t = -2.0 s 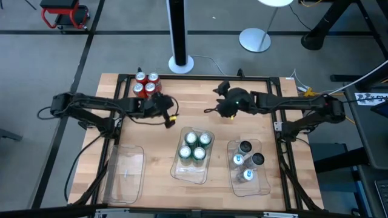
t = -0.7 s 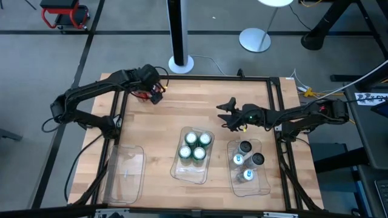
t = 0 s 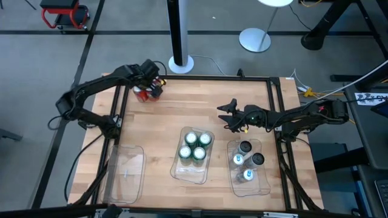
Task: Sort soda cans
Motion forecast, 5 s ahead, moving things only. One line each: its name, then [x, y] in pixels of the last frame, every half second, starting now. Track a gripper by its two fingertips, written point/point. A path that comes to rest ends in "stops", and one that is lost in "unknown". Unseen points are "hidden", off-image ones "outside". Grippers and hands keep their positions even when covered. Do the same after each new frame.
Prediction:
robot's left gripper: [147, 81]/[158, 90] [147, 83]/[158, 92] [149, 88]/[159, 97] [151, 91]/[159, 99] [153, 90]/[160, 98] [160, 93]/[167, 102] [152, 116]/[159, 125] [132, 136]/[142, 144] [124, 153]/[134, 159] [126, 159]/[136, 166] [125, 156]/[136, 162]

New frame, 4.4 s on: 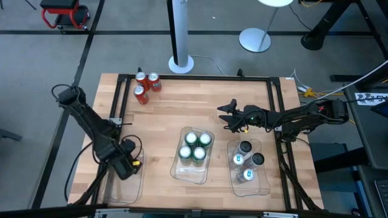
robot's left gripper: [124, 159]/[134, 165] [125, 156]/[136, 162] [124, 155]/[136, 162] [123, 154]/[136, 161] [129, 136]/[142, 143] [138, 109]/[151, 117] [138, 91]/[152, 98] [133, 85]/[148, 90] [132, 85]/[147, 90] [132, 87]/[146, 91] [134, 89]/[147, 94]

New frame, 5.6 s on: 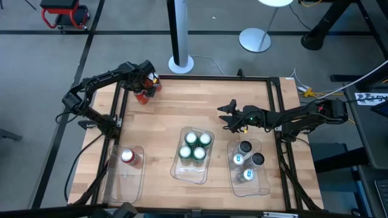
red soda can: [141, 95] [141, 95] [144, 97] [149, 104] [153, 125] [147, 149] [138, 164] hidden hidden hidden [136, 169]
robot's left gripper: [135, 91]/[147, 95] [135, 93]/[146, 97] [135, 92]/[145, 95] [142, 99]/[151, 104] [147, 118]/[154, 125] [141, 144]/[149, 151] [129, 160]/[139, 165] [121, 167]/[132, 173] [128, 165]/[138, 173] [132, 163]/[141, 175] [124, 160]/[133, 173]

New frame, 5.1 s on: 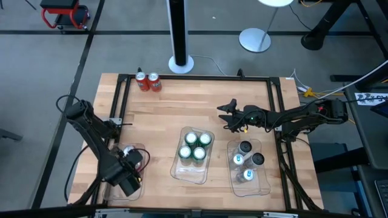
robot's left gripper: [124, 159]/[133, 172] [123, 156]/[134, 168] [120, 152]/[132, 161] [140, 139]/[153, 148] [155, 111]/[166, 121] [151, 86]/[163, 94] [149, 71]/[161, 78] [148, 72]/[160, 78] [149, 71]/[161, 76] [150, 76]/[161, 81] [151, 80]/[161, 85]

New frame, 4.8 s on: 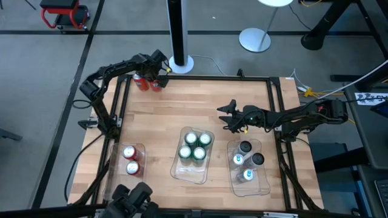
red soda can: [155, 82] [155, 83] [155, 84] [159, 98] [159, 115] [148, 145] [134, 165] [124, 177] hidden hidden hidden
robot's left gripper: [150, 78]/[161, 84] [151, 80]/[161, 85] [152, 81]/[161, 85] [155, 84]/[163, 90] [157, 108]/[164, 116] [145, 137]/[153, 145] [129, 159]/[139, 165] [113, 172]/[125, 176] [123, 180]/[134, 187] [131, 177]/[140, 185] [131, 177]/[140, 187]

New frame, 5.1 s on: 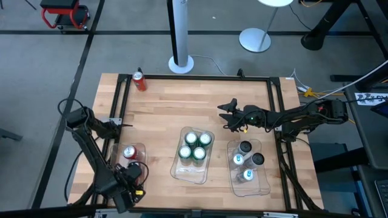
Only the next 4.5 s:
robot's left gripper: [131, 177]/[140, 187] [128, 177]/[138, 189] [131, 170]/[141, 181] [149, 142]/[157, 154] [158, 113]/[169, 124] [147, 85]/[161, 91] [133, 69]/[148, 72] [131, 66]/[145, 69] [131, 71]/[145, 74] [131, 75]/[144, 77]

